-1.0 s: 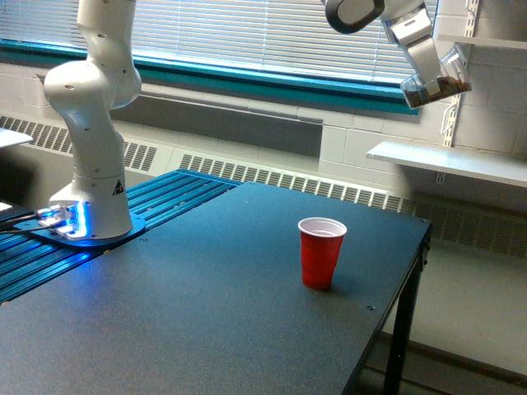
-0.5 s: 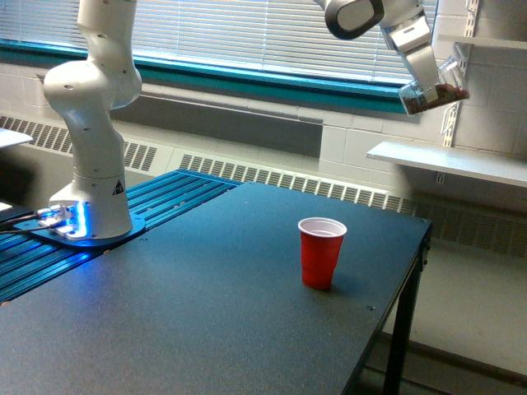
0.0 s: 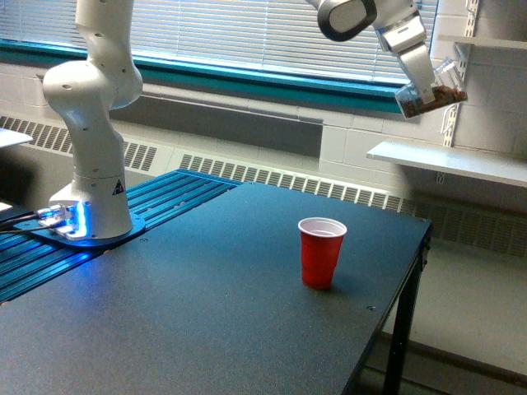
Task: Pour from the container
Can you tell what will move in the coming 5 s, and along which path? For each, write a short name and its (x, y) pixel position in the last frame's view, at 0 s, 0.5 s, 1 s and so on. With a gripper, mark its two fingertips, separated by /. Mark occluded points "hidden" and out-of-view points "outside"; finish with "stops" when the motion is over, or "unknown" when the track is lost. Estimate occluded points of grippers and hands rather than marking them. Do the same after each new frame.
clear plastic container: (431, 91) (413, 99) (378, 117) (343, 137) (322, 153) (300, 168) (278, 184) (280, 187) (281, 190) (286, 190) (288, 190)
brown granules: (434, 100) (416, 108) (380, 128) (346, 147) (323, 163) (301, 180) (278, 196) (280, 198) (281, 201) stops
gripper: (426, 97)/(426, 96) (407, 105)/(407, 104) (373, 123)/(373, 122) (339, 143)/(339, 142) (308, 166)/(308, 165) (289, 178)/(289, 177) (273, 189)/(273, 188) (274, 192)/(274, 191) (275, 194)/(275, 194) (280, 194)/(280, 193) (286, 192)/(285, 192)

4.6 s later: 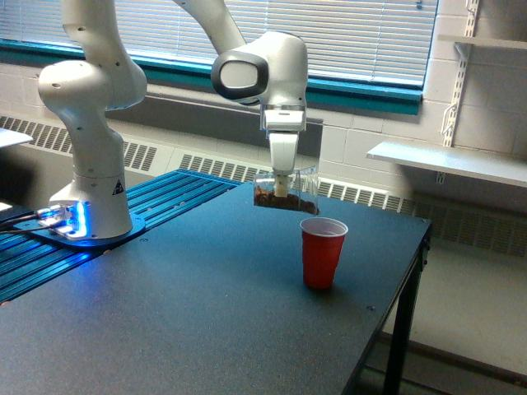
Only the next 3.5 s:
brown granules: (285, 202) (285, 201) (286, 201) (287, 200) (288, 200) (302, 205) hidden hidden
gripper: (281, 194)/(280, 193) (286, 192)/(286, 192) (284, 191)/(283, 191) (283, 189)/(282, 189) (281, 187)/(281, 187) (281, 183)/(281, 183) stops

